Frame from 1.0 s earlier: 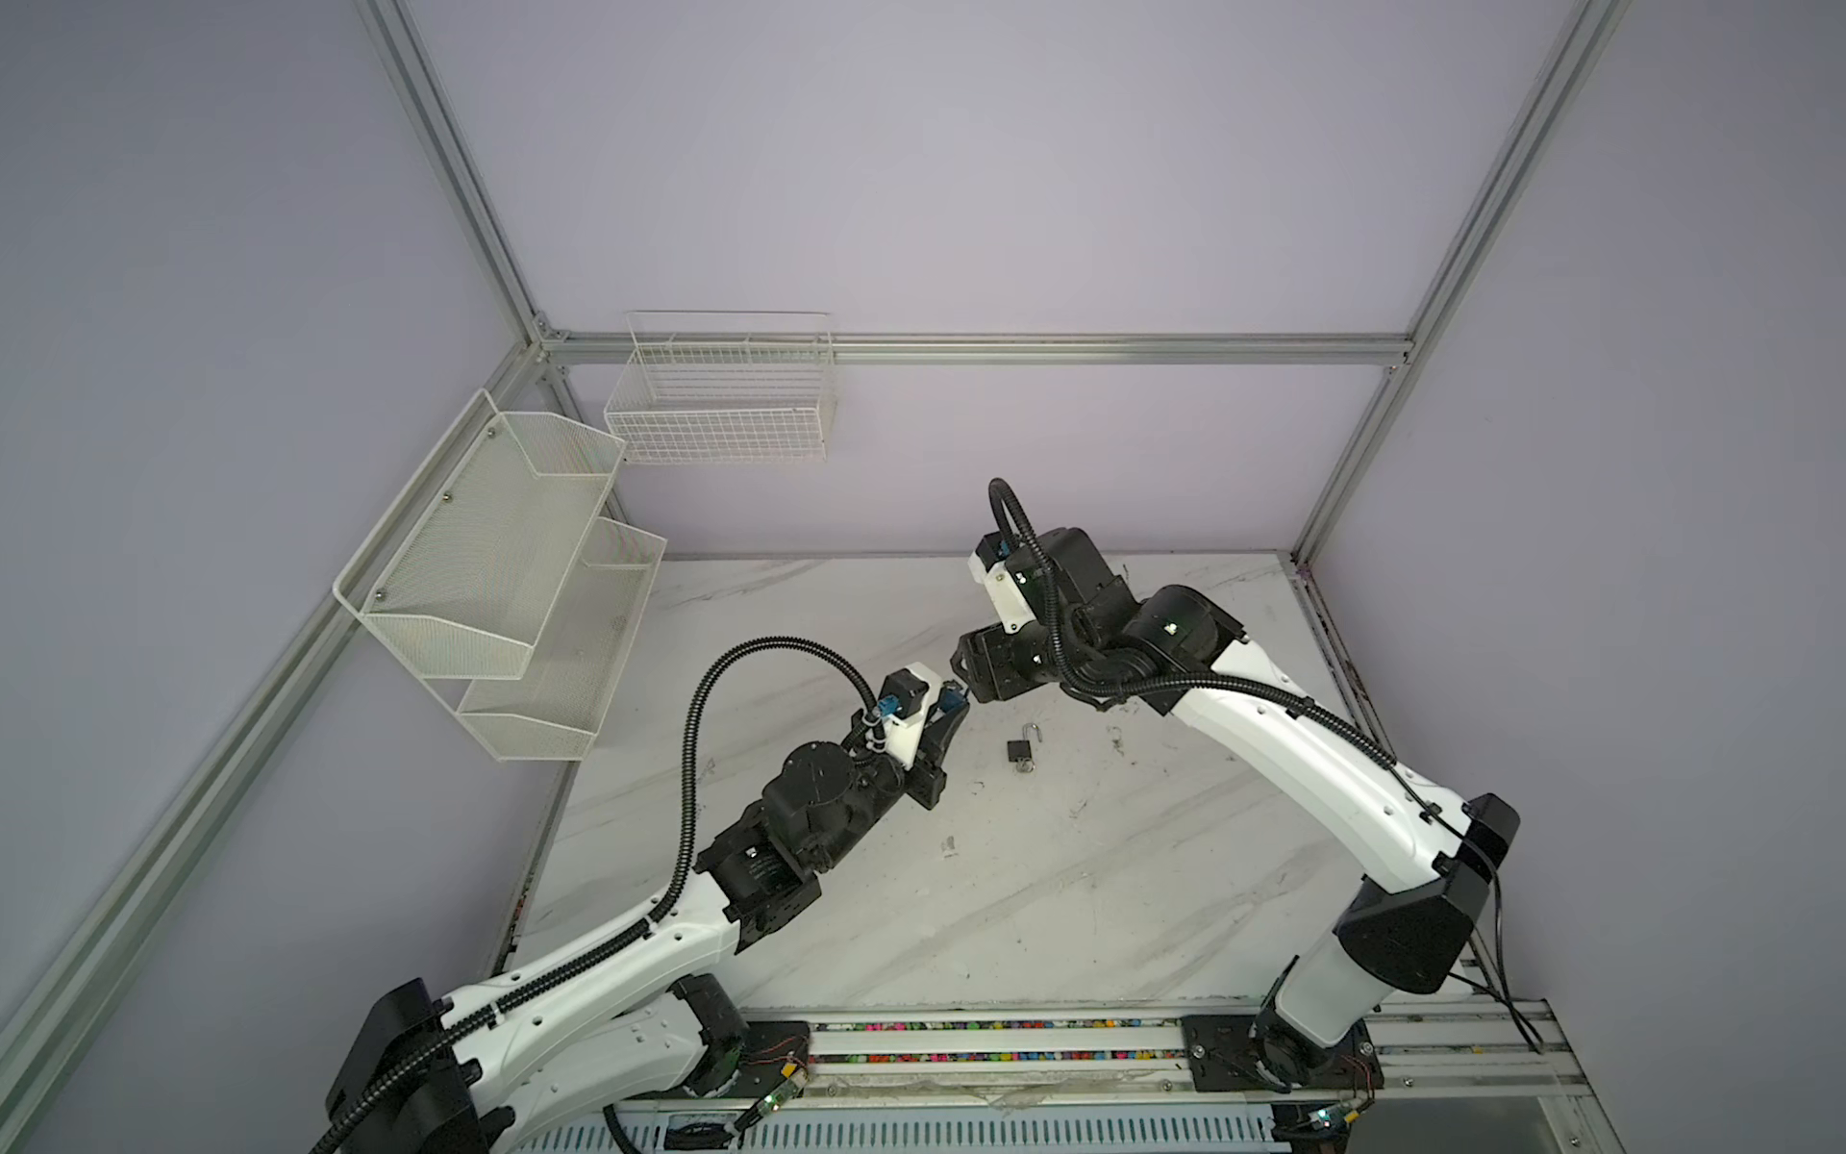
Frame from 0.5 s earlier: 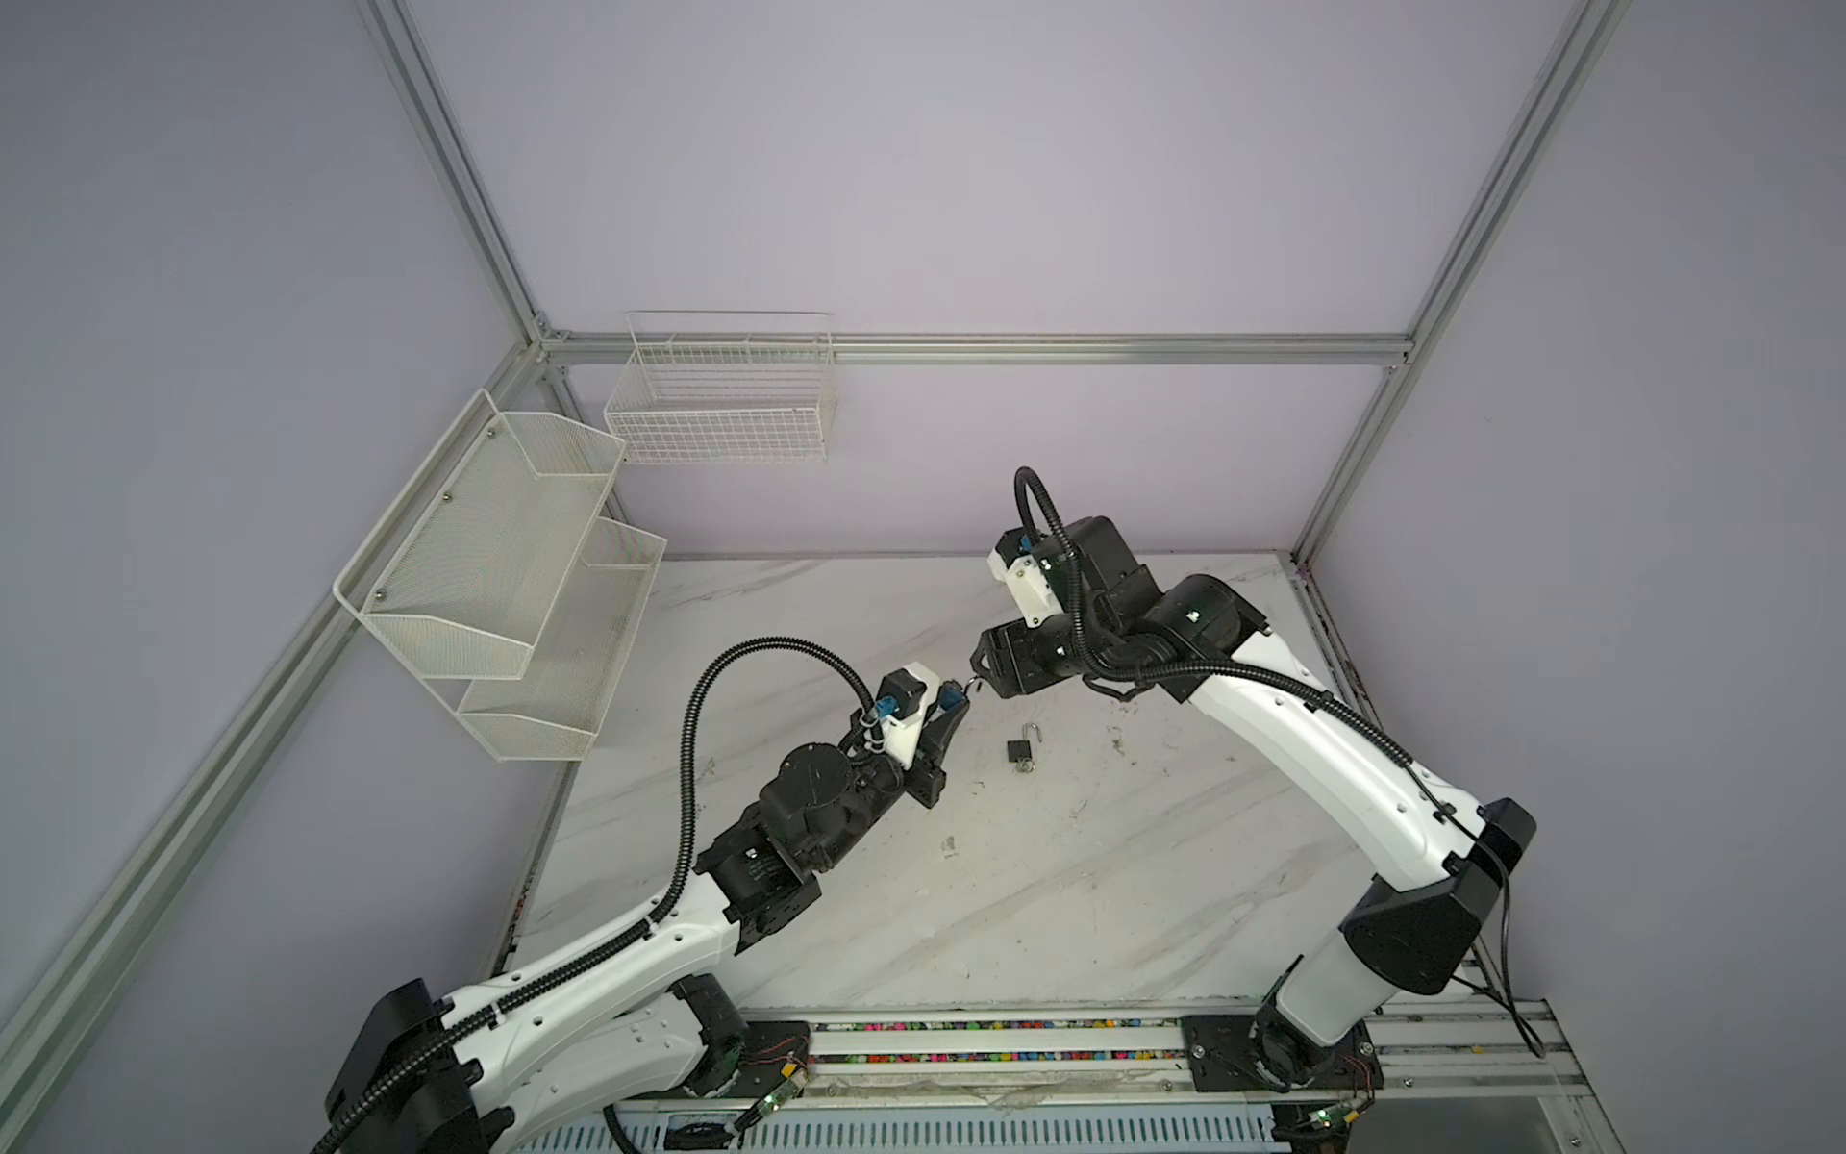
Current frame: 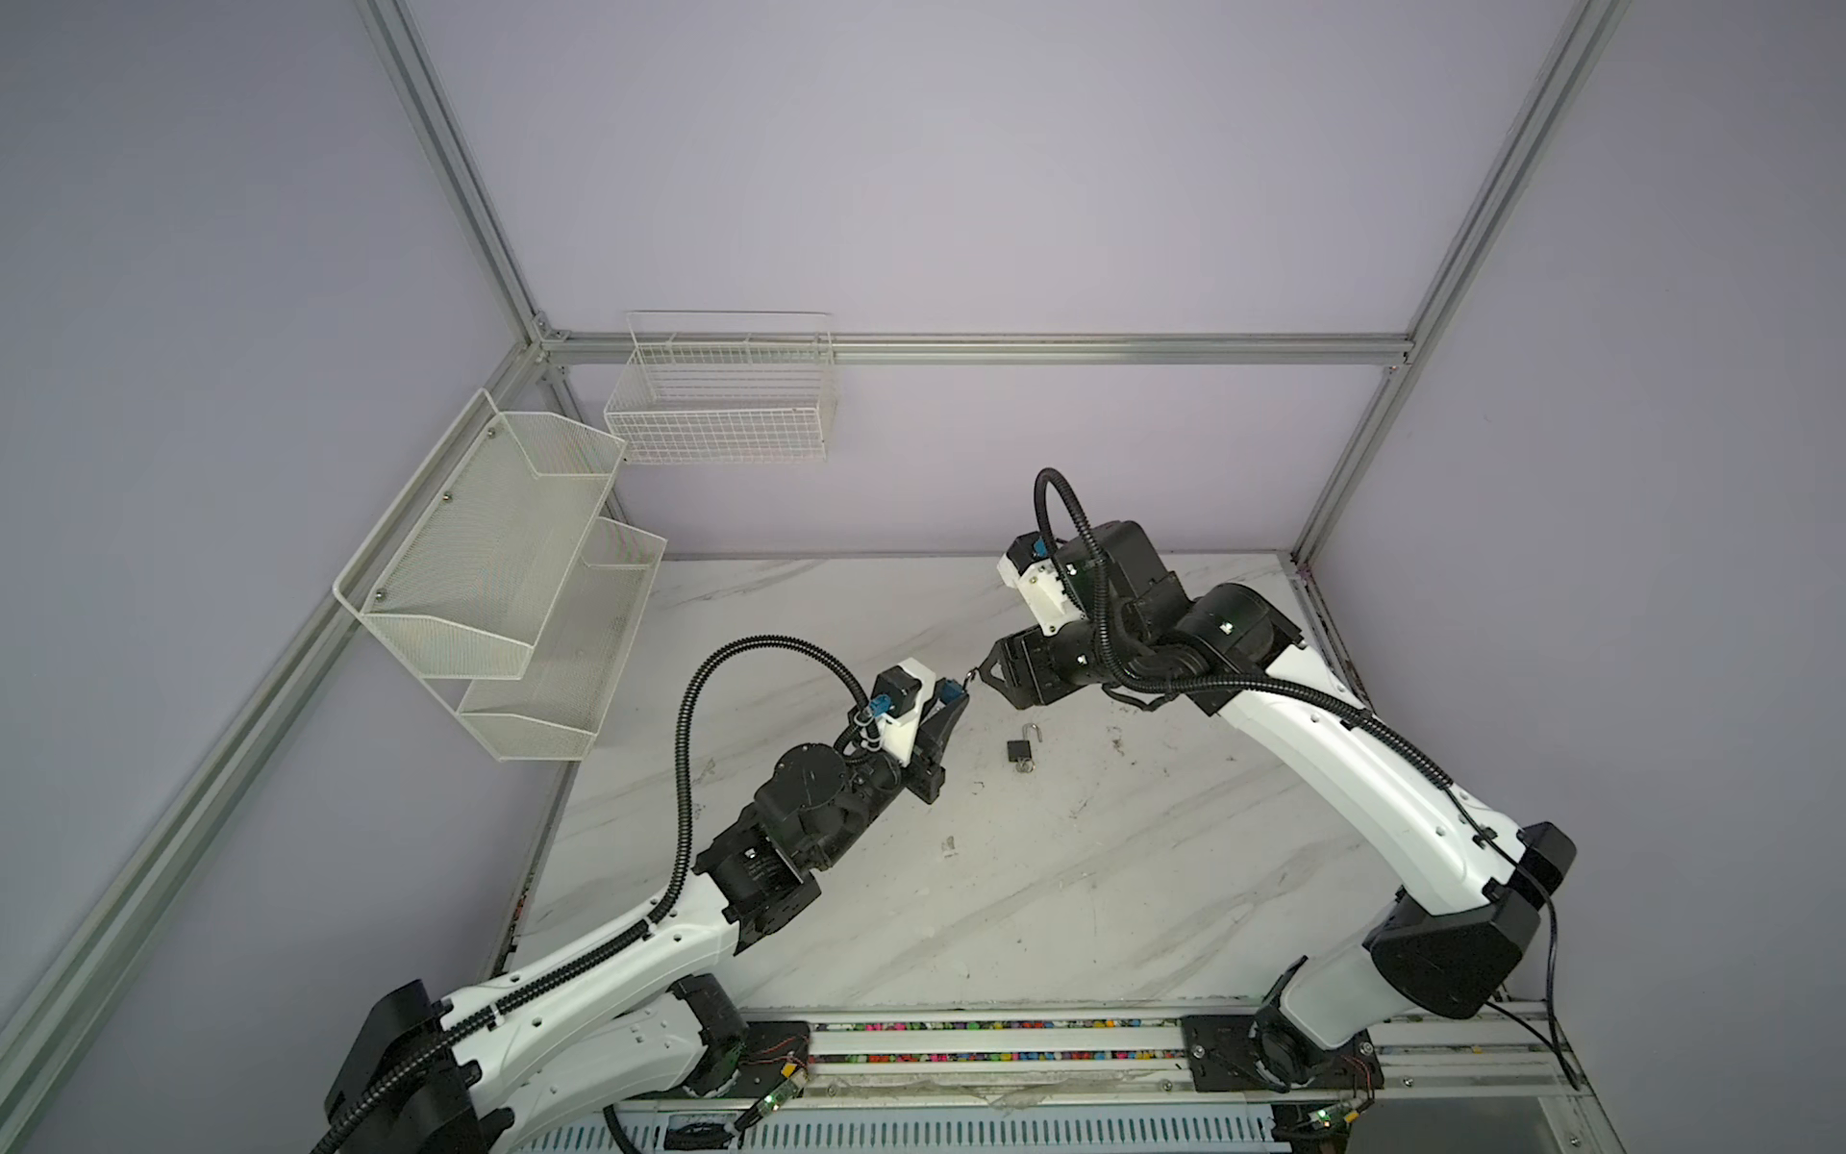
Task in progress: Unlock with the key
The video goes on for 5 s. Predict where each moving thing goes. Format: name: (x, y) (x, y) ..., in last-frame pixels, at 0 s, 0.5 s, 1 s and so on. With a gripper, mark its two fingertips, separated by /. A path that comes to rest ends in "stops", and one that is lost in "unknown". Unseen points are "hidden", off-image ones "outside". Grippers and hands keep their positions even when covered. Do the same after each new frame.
small blue padlock: (955, 690) (962, 694) (970, 696) (974, 698) (1042, 689) hidden hidden hidden hidden (1079, 759) (1079, 759)
robot's left gripper: (950, 685)/(965, 696) (959, 691)/(974, 703) (960, 687)/(975, 700) (962, 688)/(977, 701) (1024, 684)/(1039, 689) (1090, 714)/(1106, 715) (1078, 743)/(1093, 744) (1077, 751)/(1092, 752) (1069, 744)/(1102, 746) (890, 625)/(974, 608) (651, 751)/(728, 724)
robot's right gripper: (980, 676)/(1025, 655) (980, 655)/(1028, 633) (981, 678)/(1027, 655) (1001, 674)/(1052, 652) (1104, 621)/(1181, 626) (1189, 636)/(1255, 669) (1188, 635)/(1246, 673) (1189, 625)/(1246, 663) (1192, 621)/(1250, 659) (1229, 609)/(1287, 650) (1220, 671)/(1287, 699)

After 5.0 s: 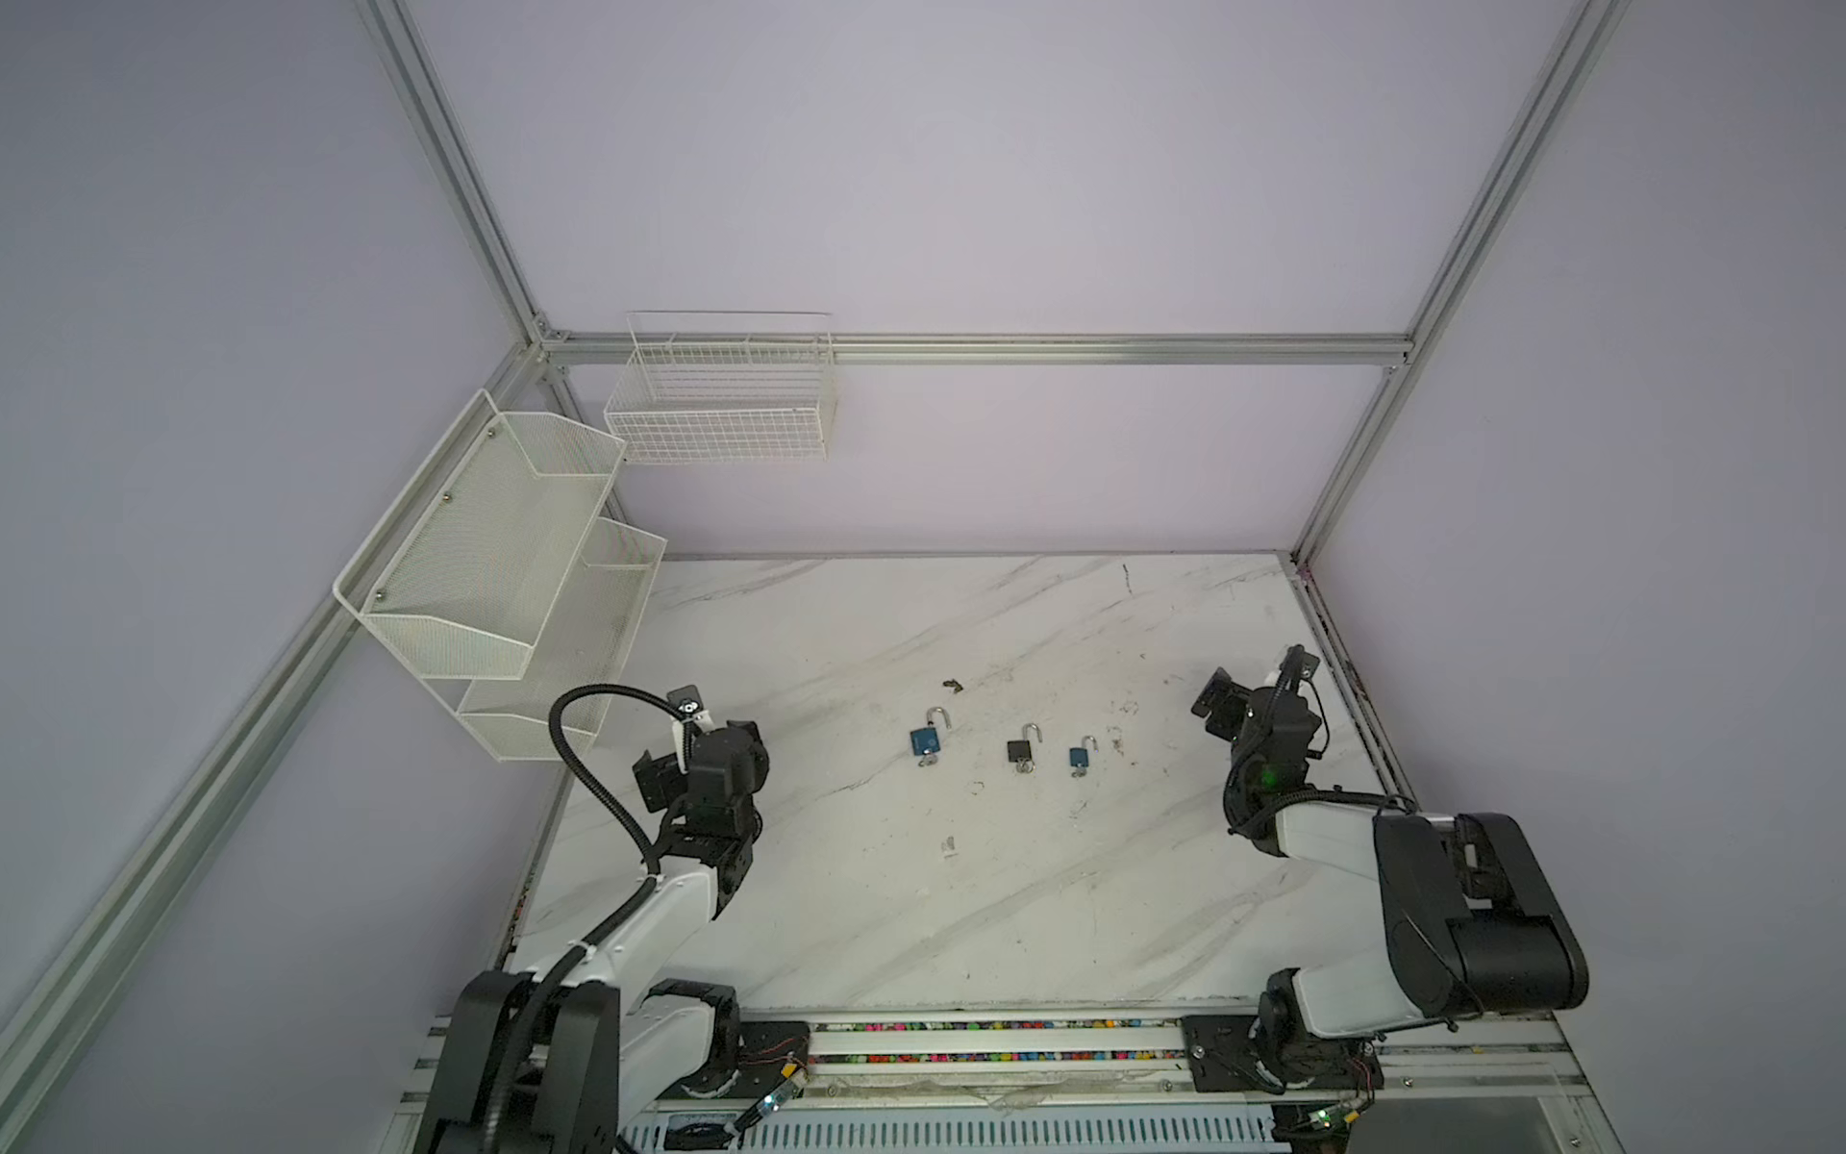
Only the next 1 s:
robot's left gripper: (651, 751)/(728, 724) (707, 727)/(780, 723) (687, 723)/(760, 712)
robot's right gripper: (1220, 671)/(1287, 699) (1180, 673)/(1247, 681) (1178, 655)/(1246, 664)

